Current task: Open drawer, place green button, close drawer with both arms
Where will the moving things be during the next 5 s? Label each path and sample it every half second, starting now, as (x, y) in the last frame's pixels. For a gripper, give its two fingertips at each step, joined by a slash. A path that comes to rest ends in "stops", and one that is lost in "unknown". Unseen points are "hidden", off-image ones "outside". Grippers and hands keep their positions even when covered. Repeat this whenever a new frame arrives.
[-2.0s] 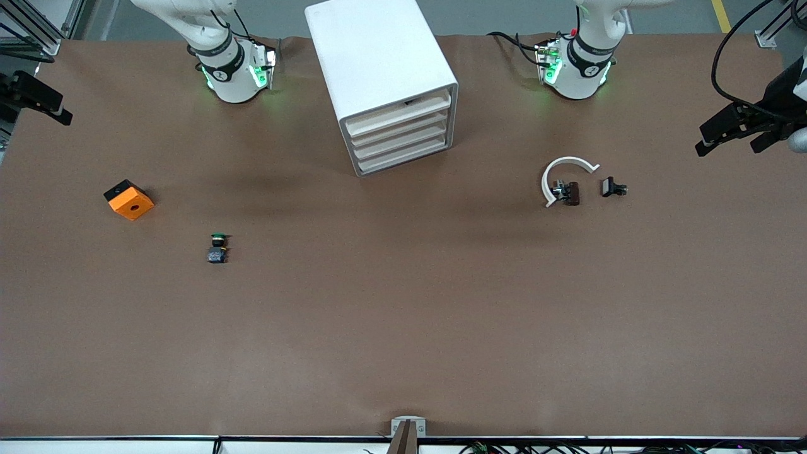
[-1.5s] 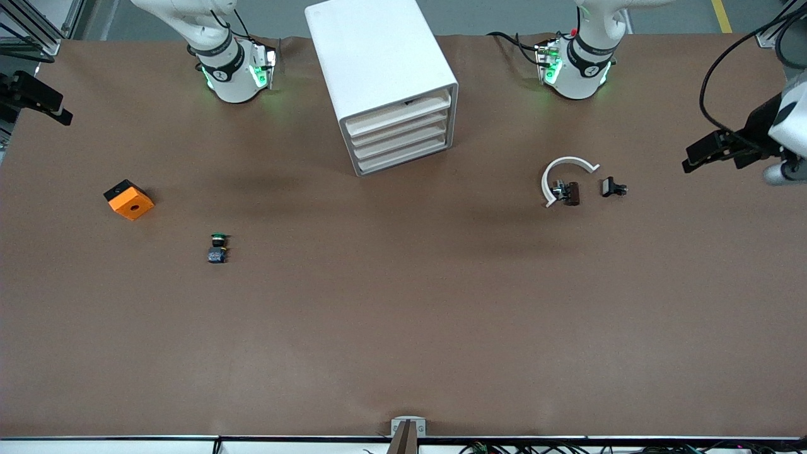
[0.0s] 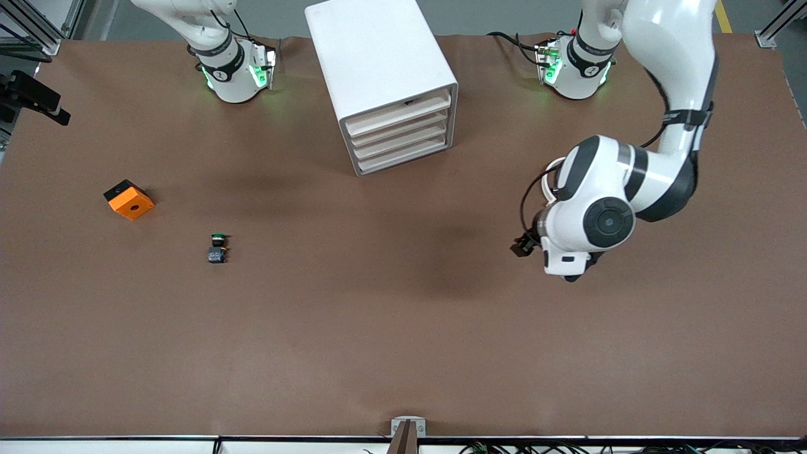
white drawer: (391, 115) (391, 115) (391, 115) (391, 115) (391, 115) (391, 115) (391, 115) (391, 115) (391, 115) (393, 121) (403, 144)
robot's left gripper: (519, 241)/(546, 214) (465, 234)/(479, 201) (439, 191)/(447, 160) (436, 175)/(442, 149) (430, 159)/(434, 143) (429, 142)/(433, 128) (426, 138)/(429, 123) (425, 135)/(428, 123) (425, 124)/(425, 122) (429, 132)/(429, 130) (442, 154)/(443, 151)
robot's right gripper: (15, 118)/(67, 121) (13, 119)/(65, 122) (29, 136)/(78, 139) (46, 178)/(92, 181) (106, 216)/(147, 220) (159, 247)/(195, 249) (183, 253)/(216, 255) (194, 258)/(226, 260) (199, 261)/(230, 263) (205, 257)/(229, 259) (209, 250)/(223, 251)

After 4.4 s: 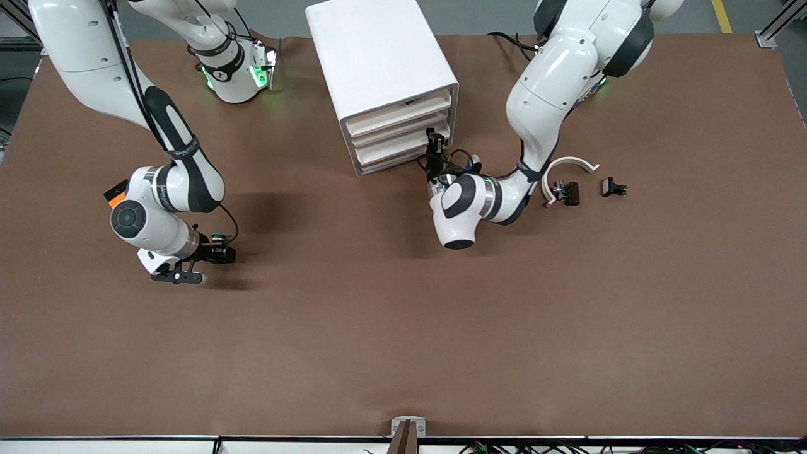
green push button: (218, 248) (217, 243) (254, 235) (297, 220) (347, 192) (385, 168) (401, 160) (411, 157) (420, 154) stops
white drawer: (392, 119) (402, 142) (404, 147) stops
robot's left gripper: (428, 130)/(428, 128) (441, 153)/(442, 149) (443, 159)/(445, 152) (448, 181)/(453, 158) (460, 210)/(473, 183) (478, 221)/(501, 194) (490, 239)/(518, 215) (488, 251)/(518, 228) (469, 259)/(499, 240) stops
robot's right gripper: (203, 257)/(230, 259) (210, 251)/(224, 253) (231, 243)/(245, 247) (283, 230)/(296, 238) (342, 194)/(354, 204) (371, 169)/(382, 180) (390, 165)/(400, 176) (402, 159)/(412, 169) (411, 157)/(421, 167) (415, 159)/(426, 169) (402, 145)/(427, 169)

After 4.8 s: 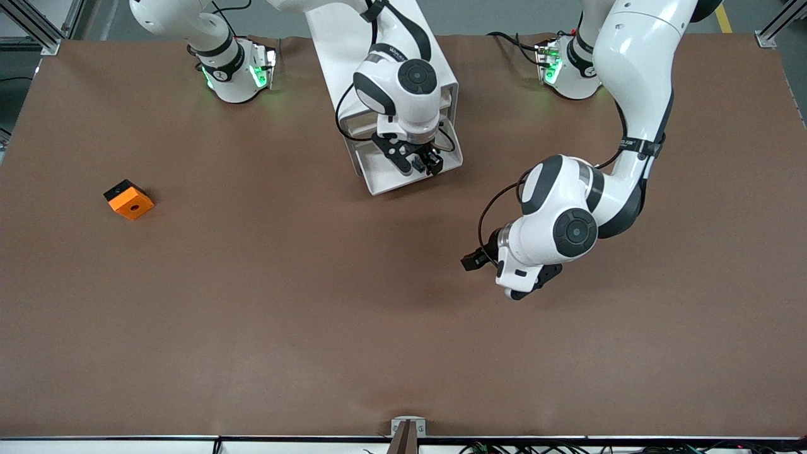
green push button: (426, 156) (425, 157) (425, 158) hidden hidden hidden hidden hidden hidden hidden (412, 127)
white drawer: (405, 148) (405, 148) (405, 148) (404, 147) (404, 146) (403, 144) (398, 132) (392, 119) stops
robot's left gripper: (467, 259)/(497, 240) (467, 258)/(497, 239) (446, 246)/(478, 230) (422, 220)/(454, 208) (413, 195)/(444, 184) (405, 184)/(435, 173) (399, 172)/(429, 161) (395, 165)/(424, 153) (391, 158)/(418, 144) (393, 157)/(421, 142) (407, 194)/(436, 179)
robot's right gripper: (409, 152)/(428, 171) (374, 145)/(404, 169) (281, 149)/(320, 170) (158, 159)/(203, 169) (68, 166)/(114, 165) (43, 166)/(90, 166) (16, 160)/(67, 160) outside/(39, 136) outside/(40, 136) outside/(42, 145) outside/(55, 140)

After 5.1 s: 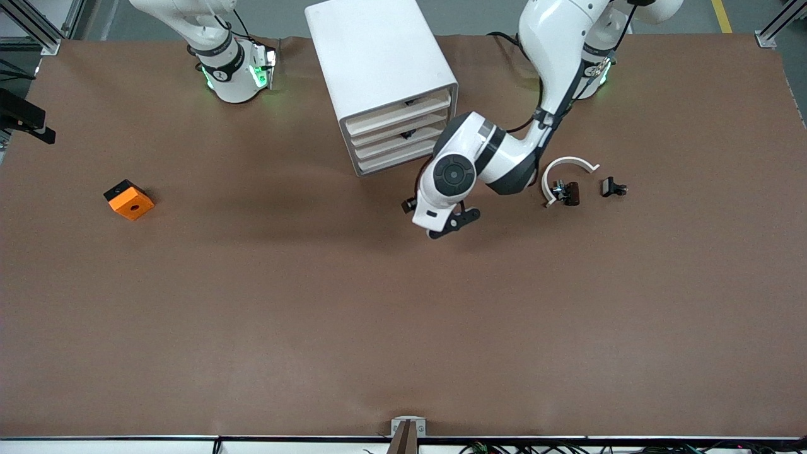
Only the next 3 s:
robot's left gripper: (413, 204)/(443, 189) (467, 235)/(500, 218) (559, 210)/(600, 196) (652, 151)/(698, 149) (689, 152)/(738, 152) (697, 178)/(748, 178) (699, 177)/(752, 178)
robot's right gripper: outside/(53, 139) outside/(45, 132) outside/(33, 127) stops

